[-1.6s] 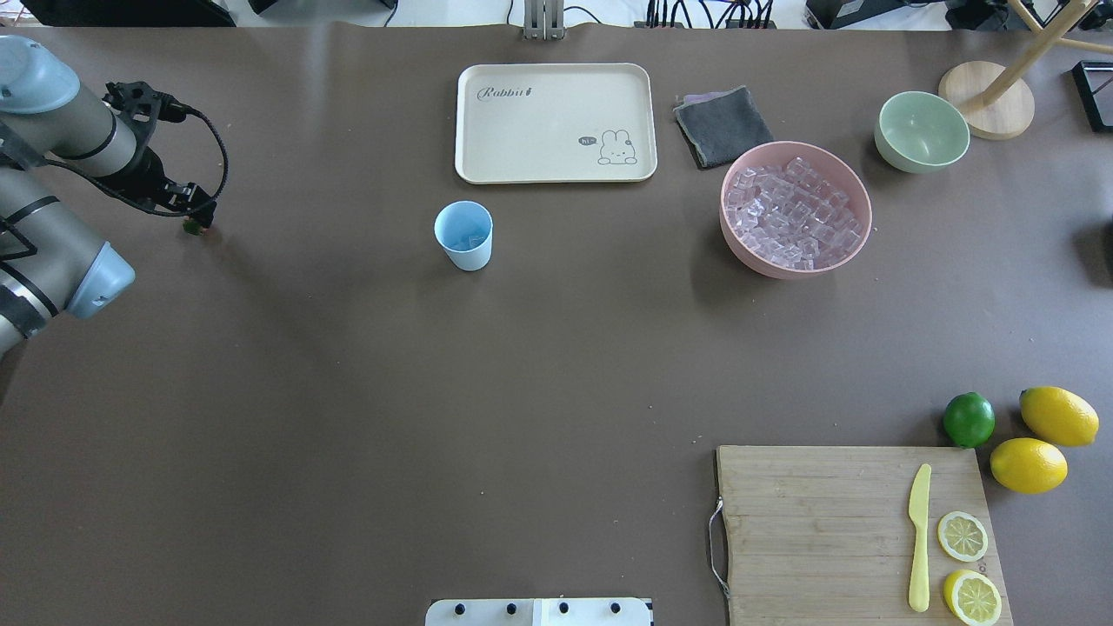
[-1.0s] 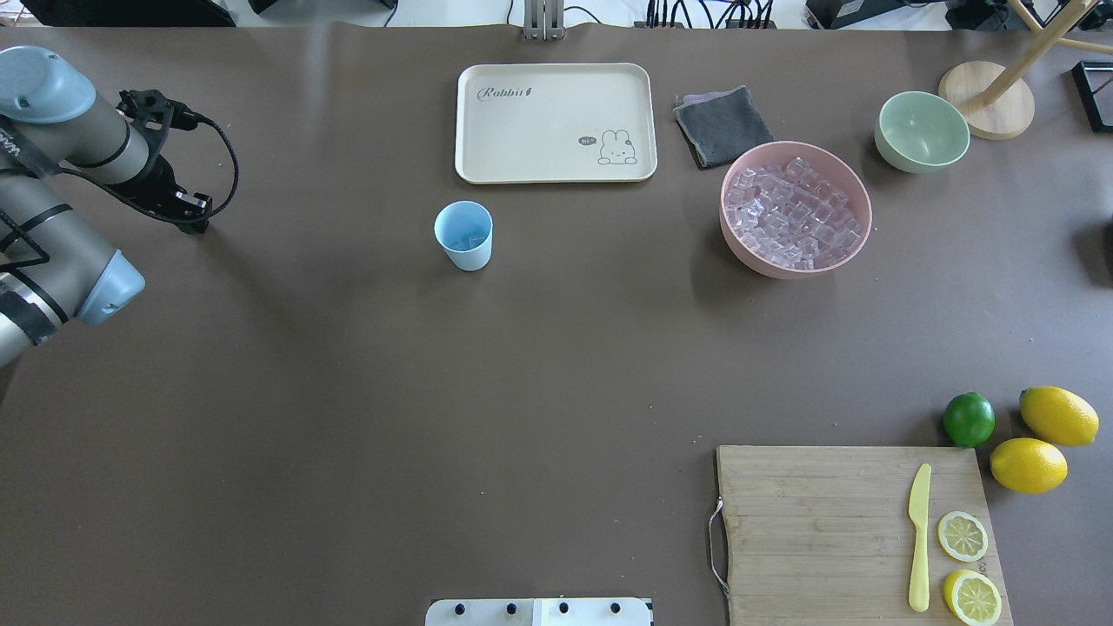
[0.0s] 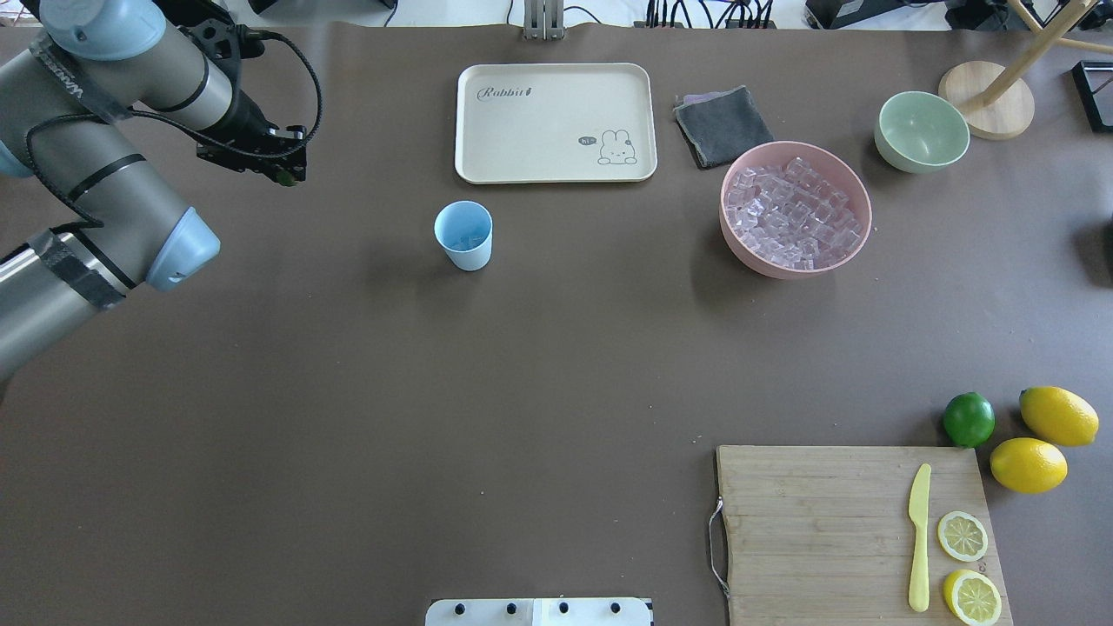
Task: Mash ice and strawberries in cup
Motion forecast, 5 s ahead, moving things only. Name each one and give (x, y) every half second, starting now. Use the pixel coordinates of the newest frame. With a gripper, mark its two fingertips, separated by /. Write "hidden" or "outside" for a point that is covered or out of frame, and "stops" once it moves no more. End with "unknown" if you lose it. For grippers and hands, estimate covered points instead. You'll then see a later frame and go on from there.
strawberry: (287, 177) (347, 195) (408, 213) (459, 228) stops
robot's left gripper: (281, 178)/(302, 177) (411, 229)/(432, 223) (451, 241)/(472, 234) (451, 228)/(472, 221) (437, 217)/(466, 208) (362, 217)/(423, 199) (152, 244)/(215, 245) outside/(43, 294) outside/(13, 316) outside/(15, 316) outside/(12, 319)

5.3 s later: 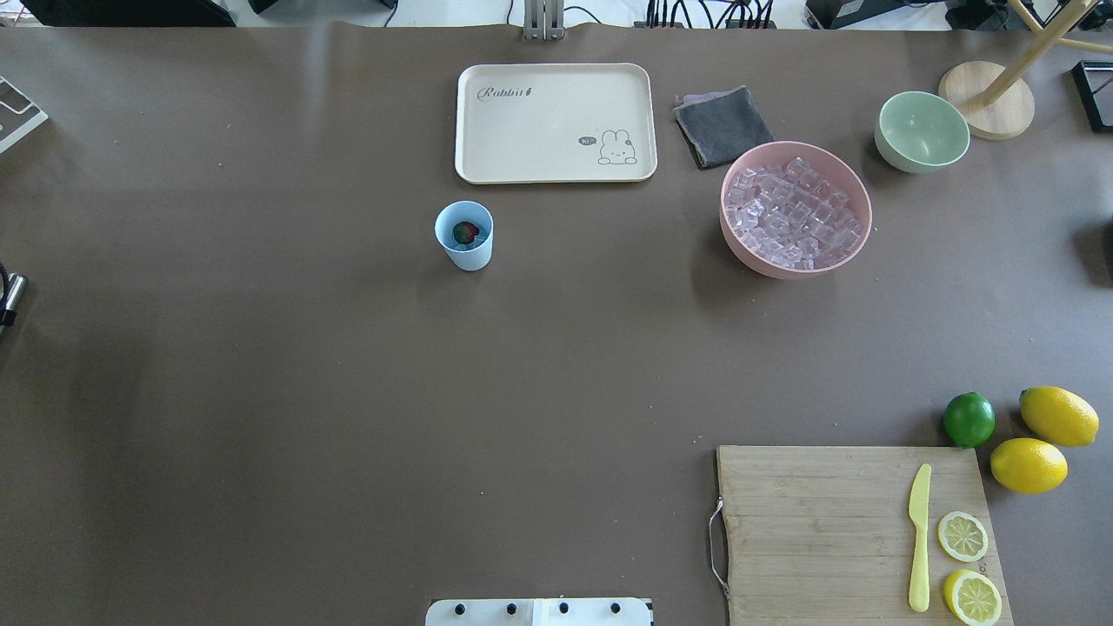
steel muddler with black tip: (0, 330) (0, 331) (0, 332) (46, 255) (112, 121) (149, 47) (252, 45) (340, 69) (406, 96) (423, 129) (439, 158)
robot's left gripper: outside/(10, 319) outside/(5, 319) outside/(11, 316) (47, 233)/(64, 239) (102, 87)/(123, 91) outside outside (310, 18)/(336, 14) (389, 79)/(412, 74) (415, 117)/(438, 111) (420, 141)/(441, 136)

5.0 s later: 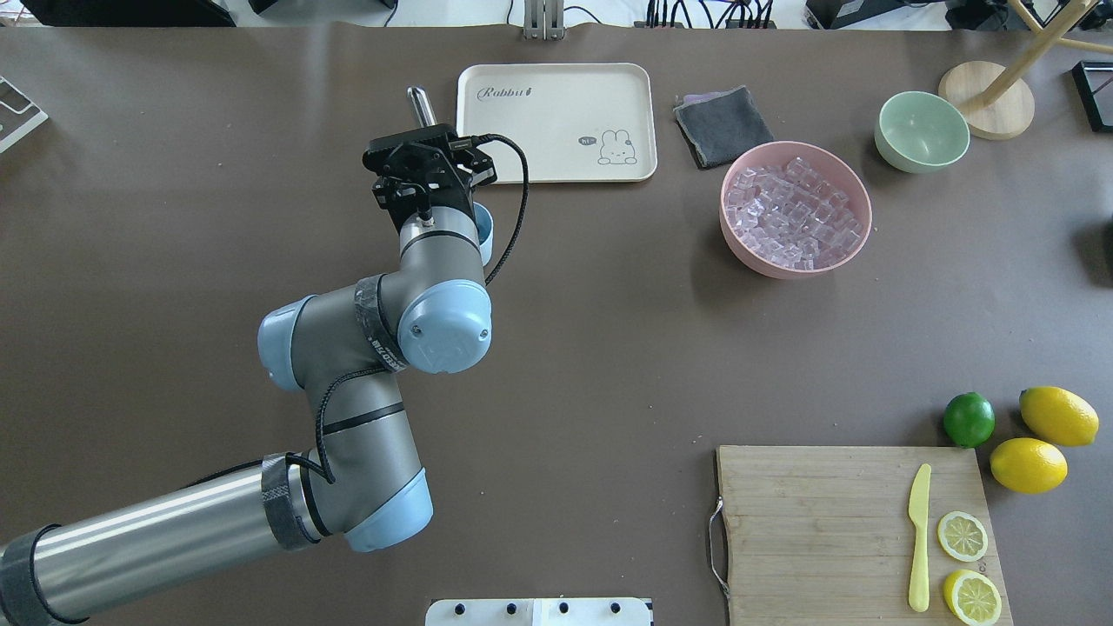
steel muddler with black tip: (440, 160) (416, 94) (416, 110) (432, 148) (412, 120) (316, 147) (193, 199) (69, 250) (30, 277) (40, 282) (40, 282)
robot's left gripper: (420, 141)/(442, 137) (398, 68)/(422, 64) (402, 94)/(425, 88) (418, 134)/(438, 128) (403, 92)/(425, 88) (242, 52)/(266, 49) (56, 136)/(81, 138) outside/(18, 227) (5, 224)/(53, 230) outside outside

